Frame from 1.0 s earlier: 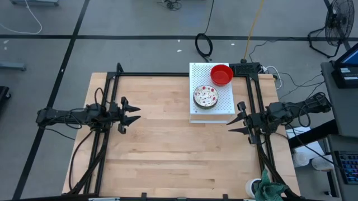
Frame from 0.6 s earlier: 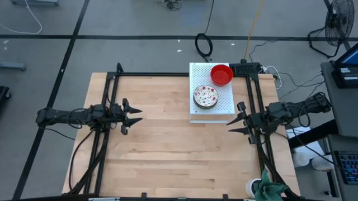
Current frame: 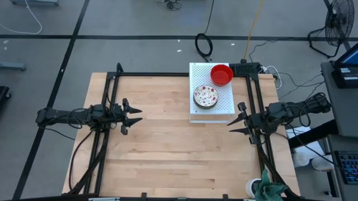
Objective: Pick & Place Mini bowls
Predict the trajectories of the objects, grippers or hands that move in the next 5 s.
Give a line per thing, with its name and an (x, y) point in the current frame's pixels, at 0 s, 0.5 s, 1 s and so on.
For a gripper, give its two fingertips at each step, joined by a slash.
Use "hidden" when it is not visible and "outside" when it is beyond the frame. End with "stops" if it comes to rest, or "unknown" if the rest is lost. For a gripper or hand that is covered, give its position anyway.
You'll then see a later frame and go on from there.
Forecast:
robot's right gripper: (229, 131)/(228, 126) (236, 130)/(234, 126) (243, 125)/(242, 120) (240, 127)/(239, 123) (235, 129)/(234, 125) (230, 132)/(228, 128) (228, 134)/(227, 130) stops

